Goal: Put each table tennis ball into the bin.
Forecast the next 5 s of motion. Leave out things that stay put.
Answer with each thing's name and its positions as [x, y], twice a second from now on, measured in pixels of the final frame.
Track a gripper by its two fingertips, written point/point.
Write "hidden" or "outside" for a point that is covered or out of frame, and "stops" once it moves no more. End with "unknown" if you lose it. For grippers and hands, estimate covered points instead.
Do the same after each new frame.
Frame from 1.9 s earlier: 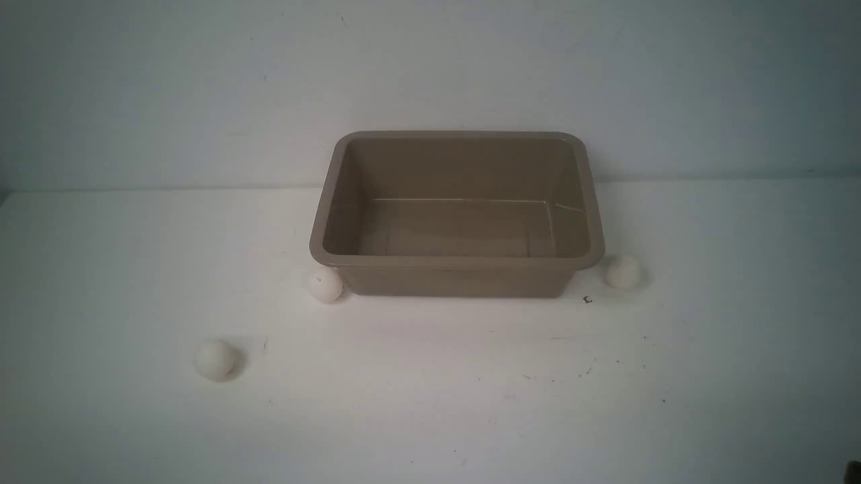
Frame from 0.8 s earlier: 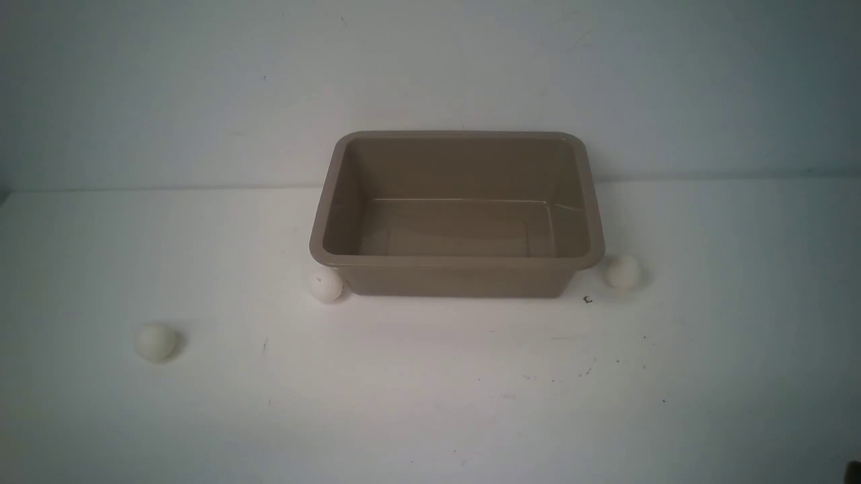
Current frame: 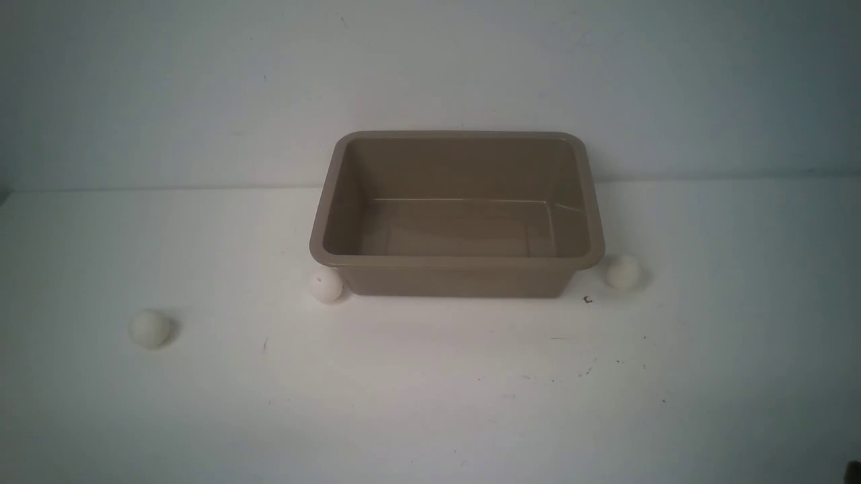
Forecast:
robot's left gripper: outside outside outside/[5, 398] outside outside outside outside outside outside outside outside

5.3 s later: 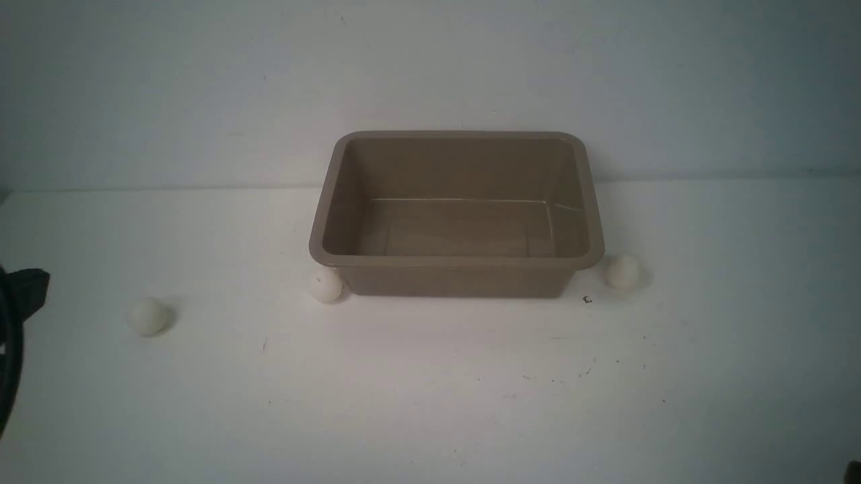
robot's left gripper: outside/[27, 284] outside/[46, 217] outside/[54, 253] outside/[49, 240] outside/[50, 241] outside/[49, 241] outside/[49, 241] outside/[49, 241] [42, 246]/[108, 276] [132, 257]/[180, 281] [104, 267]/[153, 277]
robot's right gripper: outside outside outside outside outside outside [801, 306]/[853, 274] outside outside outside outside

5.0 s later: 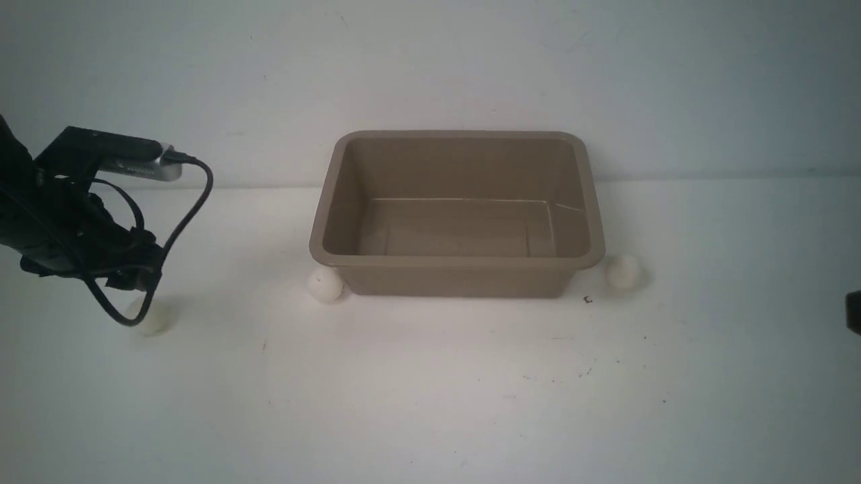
white table tennis ball: [148, 316] [148, 316] [148, 316] [171, 291] [208, 269] [297, 254] [387, 240] [427, 218] [438, 202] [450, 203] [456, 203]
robot's left gripper: [104, 267]/[153, 277] [126, 307]/[171, 316] [119, 293]/[165, 304] [130, 310]/[170, 320] [193, 205]/[223, 218] [389, 188]/[410, 211] [392, 123]/[431, 152] [222, 155]/[248, 181] [257, 249]/[267, 276] [292, 264]/[301, 288] [313, 253]/[325, 276]

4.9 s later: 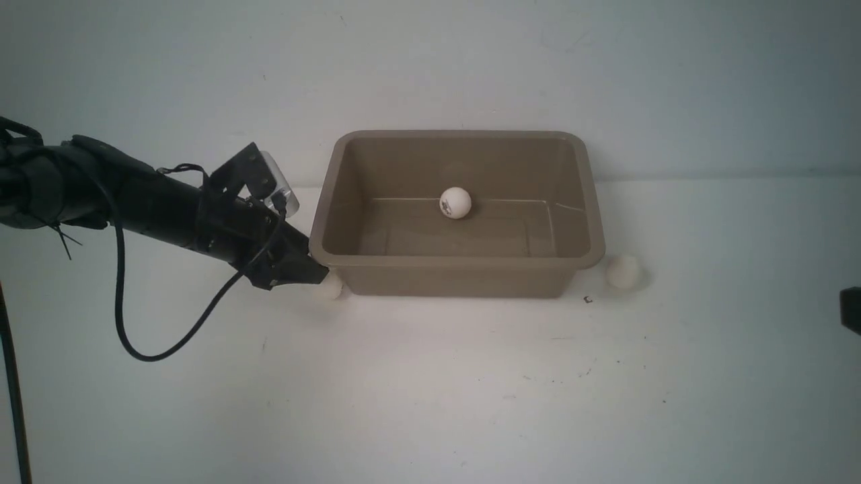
white table tennis ball: [455, 203] [461, 202] [466, 203] [477, 203] [494, 203] [509, 202] [508, 202] [503, 202] [507, 202] [512, 203] [517, 203]
white table tennis ball: [326, 284] [327, 283] [312, 269] [294, 197] [361, 169] [376, 203] [382, 239] [381, 247] [384, 243] stops
robot's left gripper: [309, 254]/[320, 277] [326, 272]/[337, 295] [308, 282]/[317, 302] [299, 169]/[312, 189] [373, 164]/[387, 187] [326, 122]/[356, 147] [239, 133]/[258, 164] [273, 181]/[294, 206] [310, 169]/[331, 194] [317, 156]/[338, 182] [326, 165]/[346, 191]
robot's right gripper: [854, 308]/outside [854, 309]/outside [854, 307]/outside [854, 307]/outside [854, 309]/outside [852, 316]/outside [852, 317]/outside [847, 315]/outside [850, 324]/outside [849, 333]/outside [850, 334]/outside

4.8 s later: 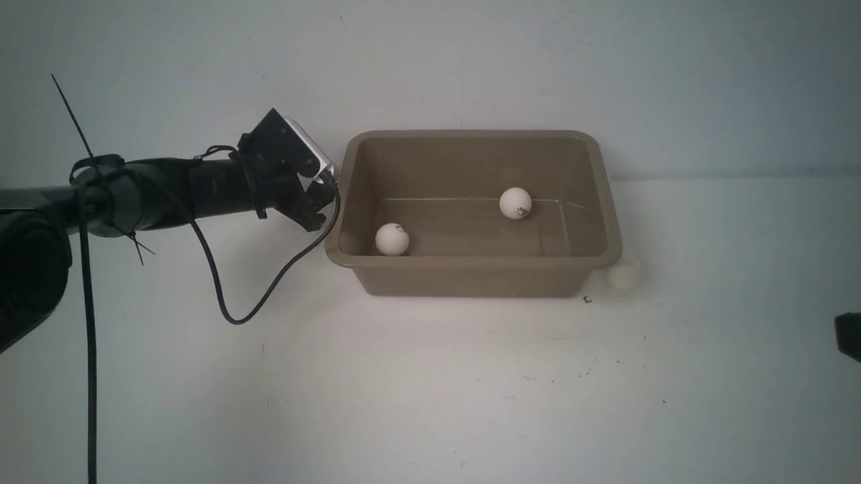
white table tennis ball: hidden hidden hidden hidden [327, 149] [327, 140] [368, 163] [429, 193] [484, 211] [540, 228] [560, 228]
robot's left gripper: [320, 163]/[341, 188] [327, 173]/[347, 199] [338, 180]/[354, 209] [344, 188]/[357, 211] [339, 150]/[352, 175] [293, 137]/[310, 160] [378, 138]/[388, 165] [390, 151]/[403, 184] [253, 23]/[276, 48] outside outside/[51, 2]
robot's right gripper: [850, 334]/outside [850, 335]/outside [849, 334]/outside [849, 335]/outside [850, 331]/outside [854, 323]/outside [858, 320]/outside outside [835, 259]/outside [847, 208]/outside [845, 185]/outside

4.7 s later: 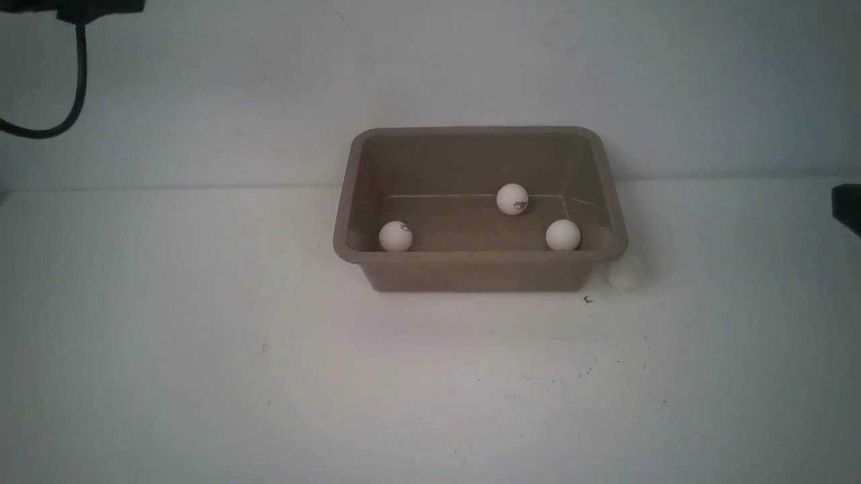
white table tennis ball: [562, 235] [559, 222] [556, 210] [554, 218] stops
white table tennis ball: [623, 272] [623, 272] [623, 272] [623, 272] [623, 272] [623, 272] [623, 272] [623, 271] [622, 270] [643, 204] [601, 181]
robot's left gripper: outside outside [123, 67]/[165, 81] [206, 185]/[233, 201] [178, 191]/[205, 210] [190, 179]/[218, 198] stops
robot's right gripper: [849, 203]/outside [810, 197]/outside [723, 240]/[768, 222] [690, 243]/[729, 224] [647, 261]/[675, 237] [649, 273]/[673, 250] [628, 283]/[650, 262] [622, 275]/[644, 255] [623, 276]/[641, 262] [640, 207]/[660, 189] [600, 192]/[617, 175]

